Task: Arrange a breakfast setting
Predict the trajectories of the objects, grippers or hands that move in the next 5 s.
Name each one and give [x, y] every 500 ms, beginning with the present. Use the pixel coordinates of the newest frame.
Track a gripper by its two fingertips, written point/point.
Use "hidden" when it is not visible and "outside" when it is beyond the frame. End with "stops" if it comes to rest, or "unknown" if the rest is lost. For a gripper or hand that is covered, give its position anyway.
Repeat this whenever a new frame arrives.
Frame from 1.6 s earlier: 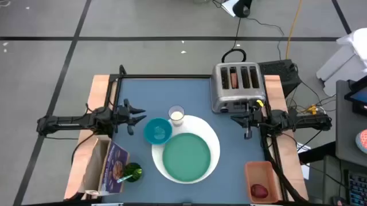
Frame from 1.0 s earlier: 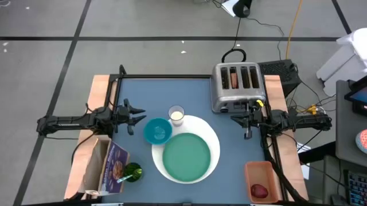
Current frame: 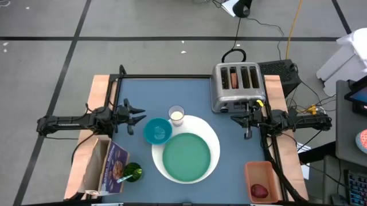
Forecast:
robot's left gripper: [145, 111]/[146, 116] [134, 100]/[134, 105] [126, 79]/[127, 83] [130, 85]/[131, 87] [125, 127]/[128, 126] [110, 156]/[116, 156] [102, 162]/[109, 162] [99, 168]/[106, 168] [101, 167]/[107, 168] [102, 164]/[108, 166] [103, 164]/[108, 166]

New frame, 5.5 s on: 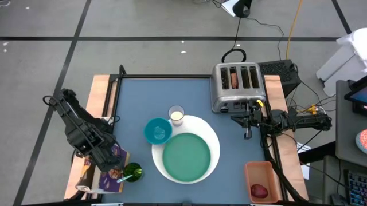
purple cereal box: [105, 168] [103, 169] [99, 169] [91, 171] [87, 172] [97, 167] [101, 160] [105, 153] [108, 148] [110, 143] [113, 136]
green cup with straw: [132, 172] [132, 172] [132, 172] [132, 172] [133, 172] [133, 172] [134, 172] [137, 171] [141, 171] stops
robot's left gripper: [105, 165]/[106, 165] [101, 164]/[101, 164] [96, 160]/[96, 160] [85, 158]/[86, 158] [80, 160]/[80, 160] [94, 155]/[94, 155] [94, 155]/[95, 155] [102, 145]/[102, 145] [102, 141]/[103, 141] [103, 137]/[103, 137] [103, 133]/[103, 133]

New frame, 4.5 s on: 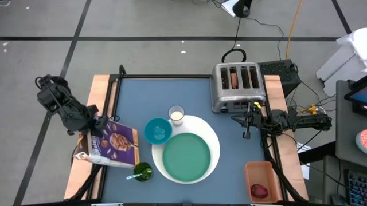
purple cereal box: [110, 143] [113, 136] [117, 129] [121, 122] [125, 123] [135, 128] [151, 127] [163, 119] [170, 115] [173, 117] [175, 117]
robot's left gripper: [103, 137]/[103, 137] [103, 133]/[103, 133] [106, 126]/[106, 126] [110, 119]/[110, 119] [114, 122]/[114, 122] [124, 129]/[124, 129] [135, 129]/[135, 129] [148, 119]/[148, 120] [155, 120]/[155, 120] [158, 123]/[158, 123] [158, 122]/[158, 123]
robot's right gripper: [230, 119]/[230, 118] [230, 119]/[230, 118] [230, 119]/[230, 118] [232, 117]/[232, 115] [237, 117]/[236, 108] [241, 118]/[236, 108] [234, 119]/[229, 110] [225, 122]/[221, 112] [215, 123]/[211, 113] [214, 127]/[208, 117] [205, 133]/[199, 122]

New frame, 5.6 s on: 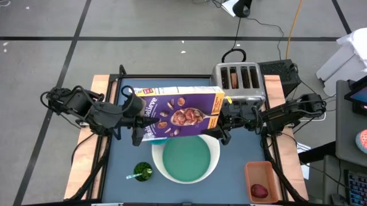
purple cereal box: [177, 113] [177, 113] [178, 111] [180, 110] [180, 110] [183, 111] [191, 103] [193, 104] [191, 108] [188, 112] [186, 114]
robot's left gripper: [160, 118]/[160, 118] [160, 118]/[160, 119] [160, 116]/[161, 117] [161, 114]/[161, 115] [160, 111]/[162, 118] [152, 111]/[153, 118] [146, 112]/[146, 119] [135, 107]/[136, 114] [139, 123]/[141, 129] [145, 130]/[146, 135] [146, 130]/[147, 136]
robot's right gripper: [201, 131]/[198, 124] [201, 131]/[198, 124] [201, 131]/[198, 124] [201, 131]/[198, 124] [202, 130]/[198, 123] [204, 128]/[201, 121] [212, 122]/[210, 114] [216, 121]/[214, 113] [214, 125]/[213, 117] stops

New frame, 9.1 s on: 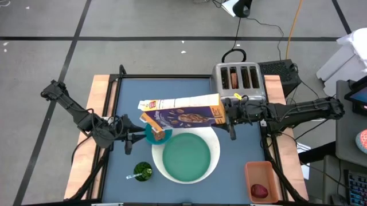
robot's left gripper: [146, 130]/[147, 136] [146, 129]/[147, 135] [148, 129]/[150, 134] [148, 129]/[150, 134] [148, 129]/[150, 134] [148, 129]/[150, 135] [148, 129]/[150, 134] [150, 125]/[152, 130] [152, 117]/[155, 122] [153, 117]/[155, 122] [156, 123]/[156, 123]

